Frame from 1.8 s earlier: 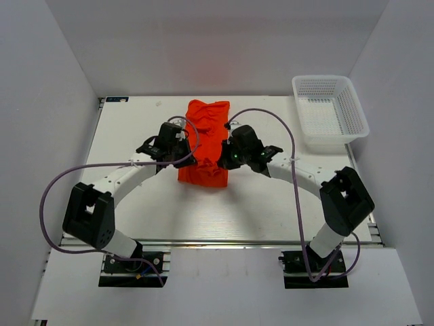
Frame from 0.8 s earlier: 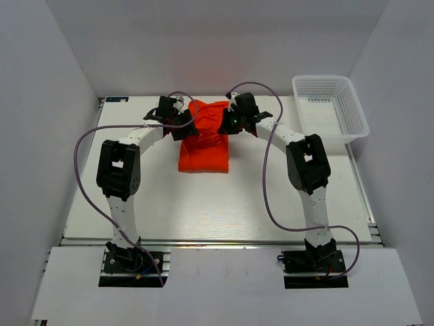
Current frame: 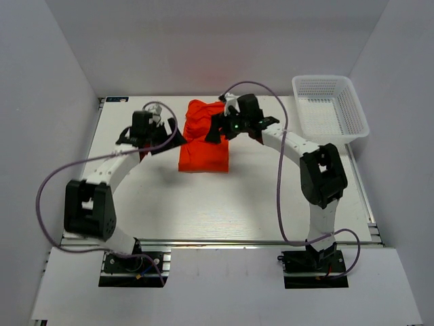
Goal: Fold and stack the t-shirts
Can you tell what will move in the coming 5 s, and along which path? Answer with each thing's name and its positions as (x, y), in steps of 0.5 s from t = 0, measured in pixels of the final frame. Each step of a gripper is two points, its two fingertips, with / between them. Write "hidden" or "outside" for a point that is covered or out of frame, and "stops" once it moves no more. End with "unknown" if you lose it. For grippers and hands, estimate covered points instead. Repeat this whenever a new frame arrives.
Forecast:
orange-red t-shirt: (205, 138) (206, 135) (206, 134) (206, 134) (206, 134) (207, 143) (212, 164) (216, 179) (215, 174) (213, 166) (212, 162)
robot's left gripper: (169, 148)/(186, 142) (164, 180)/(182, 174) (166, 179)/(184, 174) (171, 167)/(188, 163) (183, 164)/(189, 163) (188, 172)/(188, 172) (189, 186)/(189, 186) (188, 184)/(188, 184) (188, 164)/(188, 164) (189, 145)/(189, 145) (192, 143)/(192, 143)
robot's right gripper: (205, 139)/(218, 134) (195, 141)/(206, 137) (197, 132)/(207, 130) (219, 147)/(233, 144) (221, 165)/(234, 164) (229, 171)/(229, 171) (242, 188)/(242, 188) (248, 185)/(248, 185) (245, 166)/(245, 166) (244, 150)/(244, 150) (241, 145)/(241, 145)

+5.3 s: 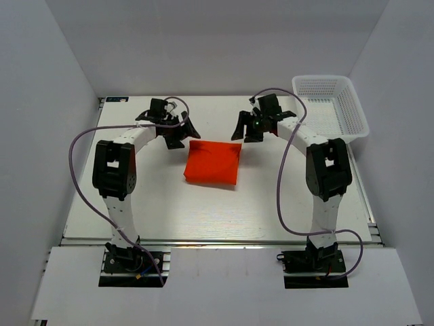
orange-red t-shirt: (212, 162) (212, 162) (212, 163) (212, 166) (212, 164) (213, 166) (214, 168) (214, 168) (214, 168) (201, 160) (159, 134)
robot's left gripper: (185, 146)/(199, 137) (188, 135)/(203, 130) (201, 153)/(215, 148) (204, 152)/(216, 148) (203, 125)/(217, 125) (217, 177)/(229, 178) (209, 155)/(225, 159) (182, 156)/(199, 157) (196, 166)/(197, 166) (181, 153)/(181, 153) (135, 115)/(135, 115)
robot's right gripper: (232, 139)/(244, 141) (226, 138)/(239, 140) (219, 165)/(228, 168) (222, 170)/(230, 173) (230, 156)/(242, 155) (238, 174)/(252, 174) (243, 170)/(258, 169) (256, 168)/(275, 169) (261, 170)/(280, 170) (261, 170)/(280, 170) (259, 163)/(278, 163)

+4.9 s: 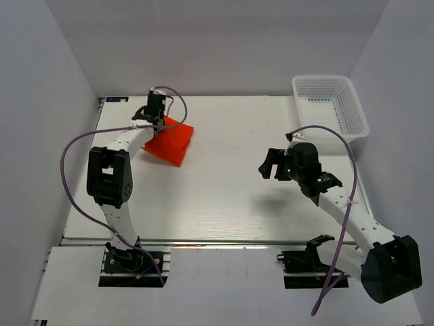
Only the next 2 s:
orange-red t-shirt: (169, 141) (135, 119) (124, 118) stops
robot's left gripper: (149, 128)/(149, 128) (114, 110)/(114, 110) (95, 109)/(114, 107) (115, 112)/(134, 109) (173, 163)/(194, 163)
robot's right gripper: (260, 168)/(278, 169) (257, 160)/(275, 159) (254, 157)/(273, 156) (251, 159)/(268, 158) (265, 183)/(283, 183)

